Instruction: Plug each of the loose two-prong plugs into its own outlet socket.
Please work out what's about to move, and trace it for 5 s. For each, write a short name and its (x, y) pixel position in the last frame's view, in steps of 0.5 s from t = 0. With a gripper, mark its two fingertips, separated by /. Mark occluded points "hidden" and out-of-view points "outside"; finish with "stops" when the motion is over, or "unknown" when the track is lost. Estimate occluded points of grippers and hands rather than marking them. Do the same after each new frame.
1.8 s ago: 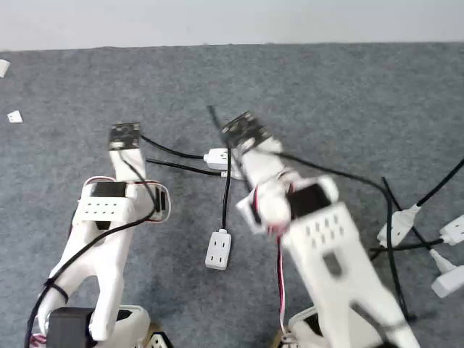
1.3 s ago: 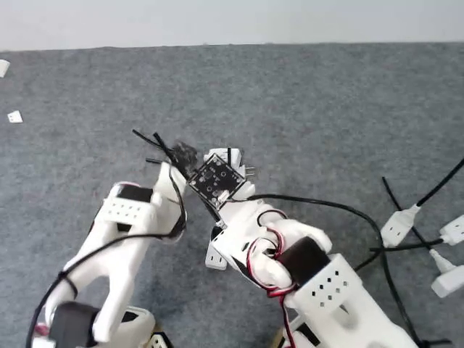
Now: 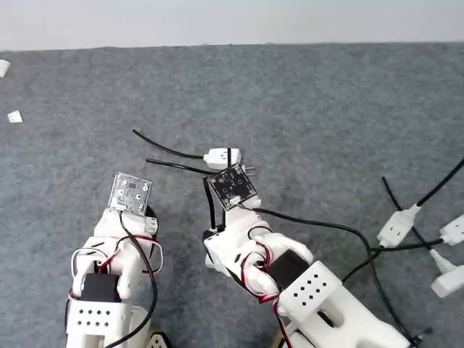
white outlet socket with black cord: (220, 239) (220, 240) (220, 240) (220, 241) (224, 245) (225, 248) (225, 248) (227, 235) (230, 213) (232, 191) (233, 182)
white two-prong plug with black cord: (215, 228) (217, 227) (218, 227) (220, 228) (222, 233) hidden hidden hidden hidden (209, 199) (209, 199)
left gripper: (152, 212)/(133, 209) (152, 212)/(133, 209) (152, 212)/(133, 209) (152, 212)/(133, 210) (152, 212)/(133, 210) (152, 212)/(133, 210) (152, 213)/(133, 210) (150, 213)/(132, 211) (146, 213)/(128, 211) (142, 213)/(125, 211) (140, 212)/(123, 211)
right gripper: (210, 245)/(224, 241) (211, 244)/(226, 241) (212, 242)/(227, 240) (214, 243)/(229, 240) (216, 250)/(231, 245) (217, 255)/(231, 248) (220, 257)/(234, 248) (231, 247)/(247, 239) (245, 232)/(263, 225) (260, 216)/(280, 210) (261, 210)/(283, 203)

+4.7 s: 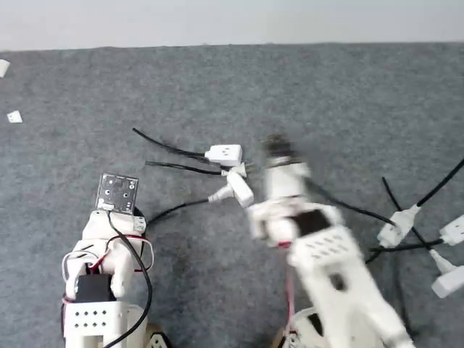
white outlet socket with black cord: (233, 183) (233, 182) (232, 181) (232, 182) (237, 182) (313, 179) (379, 196) (375, 201) stops
white two-prong plug with black cord: (209, 199) (208, 199) (208, 199) (208, 199) (211, 195) (274, 174) (342, 176) (342, 186) stops
white outlet socket with black cord: (213, 153) (213, 153) (213, 153) (213, 153) (215, 149) (225, 141) (231, 138) stops
left gripper: (141, 213)/(124, 212) (139, 212)/(123, 210) (138, 211)/(122, 209) (137, 209)/(122, 208) (135, 207)/(121, 206) (137, 207)/(122, 205) (146, 209)/(130, 207) (151, 207)/(130, 205) (139, 200)/(119, 199) (138, 197)/(117, 197) (134, 197)/(115, 197)
right gripper: (265, 210)/(287, 204) (258, 209)/(280, 202) (250, 208)/(272, 199) (236, 200)/(256, 189) (236, 192)/(253, 181) (307, 185)/(325, 182) (368, 197)/(387, 205) (341, 176)/(367, 186) (262, 131)/(287, 142) (244, 125)/(268, 136) (247, 126)/(268, 131)

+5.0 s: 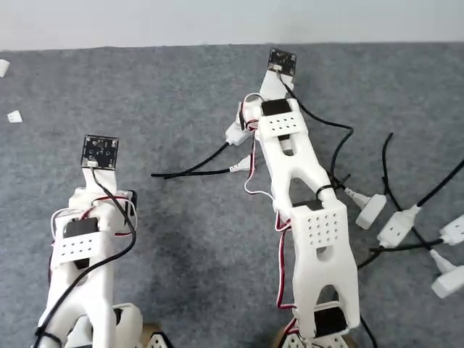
white outlet socket with black cord: (231, 138) (231, 138) (231, 138) (223, 138) (223, 138) (223, 138) (221, 129) stops
left gripper: (134, 197)/(115, 197) (134, 197)/(115, 197) (134, 197)/(115, 197) (134, 197)/(115, 197) (134, 197)/(115, 197) (134, 197)/(115, 197) (134, 197)/(115, 197) (128, 194)/(108, 195) (131, 185)/(97, 188) (167, 169)/(132, 158) (171, 164)/(141, 148)
right gripper: (247, 126)/(268, 131) (232, 133)/(254, 138) (210, 141)/(232, 144) (212, 145)/(232, 146) (211, 145)/(230, 148) (202, 146)/(222, 153) (204, 144)/(223, 149) (190, 157)/(212, 157) (188, 170)/(212, 158) (297, 210)/(319, 206) (316, 223)/(338, 220)

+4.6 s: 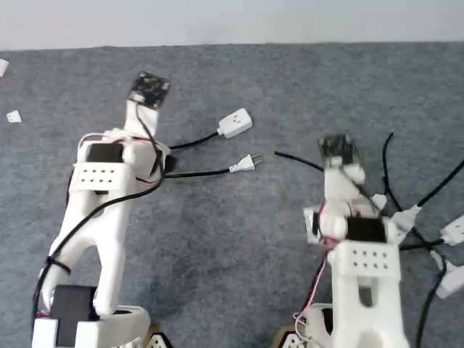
white outlet socket with black cord: (223, 128) (223, 128) (223, 128) (218, 124) (212, 116) (193, 136) hidden (128, 271) stops
left gripper: (174, 165)/(139, 152) (170, 164)/(142, 147) (166, 163)/(144, 142) (163, 156)/(148, 141) (161, 151)/(154, 143) (147, 165)/(142, 158) (117, 220)/(110, 213) (107, 262)/(92, 254) (111, 245)/(86, 244) (124, 244)/(94, 241) (139, 266)/(107, 253)
right gripper: (318, 218)/(341, 216) (316, 224)/(337, 221) (314, 231)/(334, 226) (313, 232)/(334, 227) stops

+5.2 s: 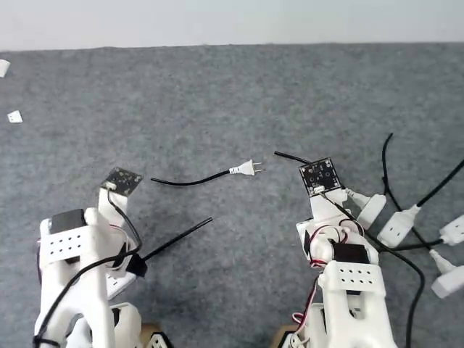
white outlet socket with black cord: (128, 271) (125, 274) (127, 264) (160, 236) (177, 235) (178, 237) (179, 236) (179, 231) (180, 226) (178, 220) (168, 205)
left gripper: (143, 274)/(110, 258) (139, 280)/(113, 264) (141, 273)/(119, 256) (160, 249)/(152, 226) (169, 250)/(167, 224) (169, 251)/(165, 225) (168, 249)/(161, 224) (169, 246)/(162, 221) (169, 242)/(162, 219) (166, 236)/(158, 213) (156, 220)/(148, 199)

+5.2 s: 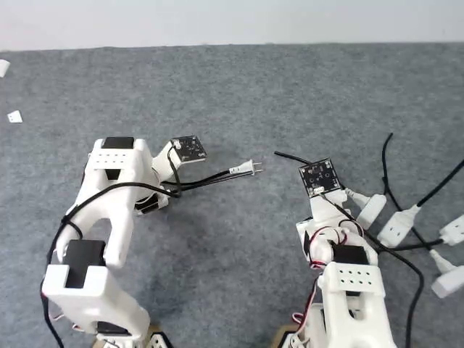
white outlet socket with black cord: (162, 198) (162, 198) (151, 196) (155, 194) (156, 191) (169, 207) (179, 219) stops
left gripper: (151, 212)/(142, 191) (152, 212)/(141, 191) (149, 208)/(138, 186) (144, 213)/(135, 192) (157, 207)/(141, 186) (174, 224)/(154, 208) (188, 239)/(165, 225) (188, 245)/(165, 227) (189, 251)/(165, 228) (188, 254)/(163, 230) (187, 254)/(162, 231)

